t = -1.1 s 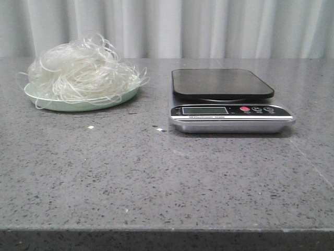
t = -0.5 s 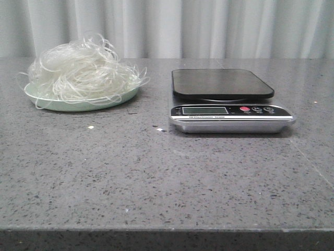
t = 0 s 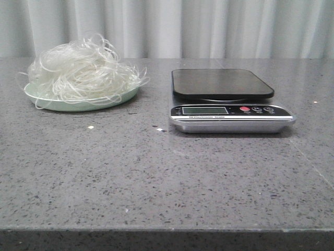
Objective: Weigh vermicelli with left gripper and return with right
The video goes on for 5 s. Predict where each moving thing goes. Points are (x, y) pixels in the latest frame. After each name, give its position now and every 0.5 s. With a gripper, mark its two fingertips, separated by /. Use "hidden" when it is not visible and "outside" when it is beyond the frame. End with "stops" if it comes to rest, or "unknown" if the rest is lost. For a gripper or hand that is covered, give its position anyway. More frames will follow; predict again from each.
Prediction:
white vermicelli bundle: (82, 73) (82, 73) (82, 73) (82, 73) (82, 73) (82, 73) (82, 73) (82, 73) (83, 73) (79, 65) (105, 26)
left gripper: outside outside outside outside outside outside (32, 25)/(30, 15) (57, 50)/(55, 39) (75, 74)/(72, 65) (71, 63)/(69, 57) outside

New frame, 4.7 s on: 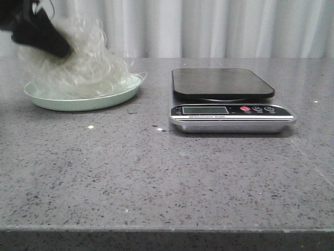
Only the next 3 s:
white vermicelli bundle: (76, 60) (125, 3) (167, 25) (209, 48) (219, 55) (219, 57) (220, 59)
left gripper: (68, 53)/(67, 47) outside outside (214, 42)/(214, 36) (221, 45)/(219, 39) (228, 48)/(224, 40) (229, 42)/(224, 33)

